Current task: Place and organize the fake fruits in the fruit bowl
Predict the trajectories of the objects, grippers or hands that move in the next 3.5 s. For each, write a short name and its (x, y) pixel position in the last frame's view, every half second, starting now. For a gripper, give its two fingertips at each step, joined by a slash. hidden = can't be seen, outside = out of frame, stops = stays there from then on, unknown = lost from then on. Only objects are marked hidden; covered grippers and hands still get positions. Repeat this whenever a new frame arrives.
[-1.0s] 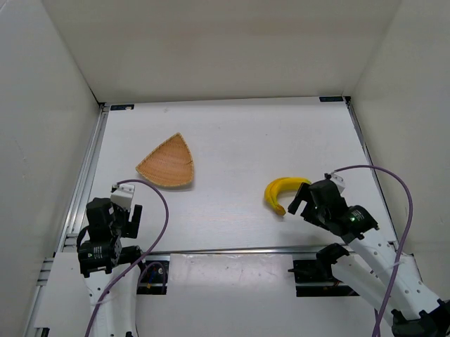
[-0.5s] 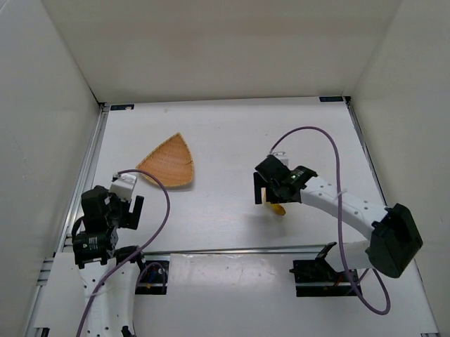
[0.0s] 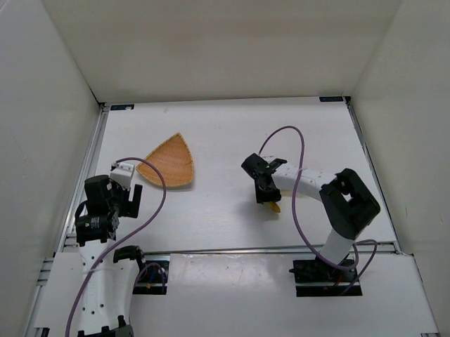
yellow banana: (282, 190) (220, 130) (185, 151) (171, 164) stops
left gripper: (139, 185)/(124, 185) (135, 181)/(122, 181) (134, 177)/(121, 178) (134, 177)/(121, 178) (130, 175)/(116, 176) (122, 172)/(110, 174) stops
right gripper: (259, 202)/(276, 200) (203, 145)/(216, 143) (171, 163)/(185, 160) (159, 175)/(171, 170) (199, 175)/(212, 173) (273, 171)/(286, 173) (300, 185)/(314, 190) (301, 186)/(314, 192)

